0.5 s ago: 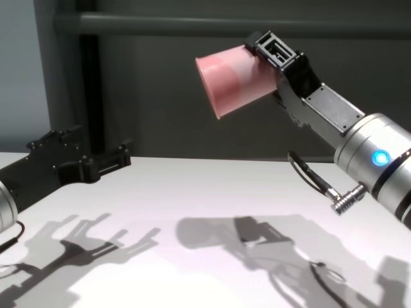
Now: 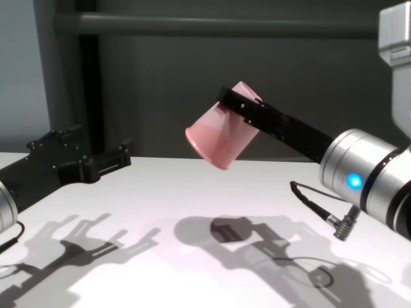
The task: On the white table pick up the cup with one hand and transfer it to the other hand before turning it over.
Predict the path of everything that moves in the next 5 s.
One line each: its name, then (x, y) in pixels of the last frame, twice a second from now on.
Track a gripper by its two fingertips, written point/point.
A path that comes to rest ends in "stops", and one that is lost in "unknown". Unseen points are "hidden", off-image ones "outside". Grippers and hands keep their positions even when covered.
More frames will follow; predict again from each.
pink plastic cup: (225, 126) (214, 142) (204, 158) (198, 174) (192, 191) (188, 201) (190, 206) (190, 206) (193, 205) stops
robot's right gripper: (215, 89)/(247, 106) (192, 119)/(229, 123) (178, 135)/(217, 131) (175, 148)/(213, 140) (170, 165)/(207, 157) (166, 175)/(203, 166) (163, 176)/(207, 166) (164, 170)/(212, 161) (179, 153)/(227, 145) (218, 145)/(267, 138) (257, 147)/(308, 141)

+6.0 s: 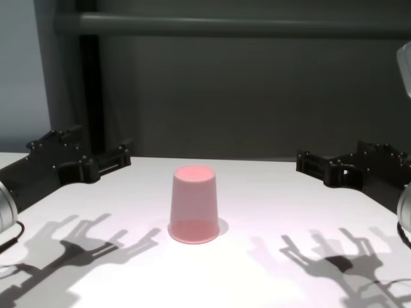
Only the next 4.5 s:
robot's right gripper: (302, 144)/(359, 139) (310, 143)/(368, 139) (316, 142)/(374, 139) stops

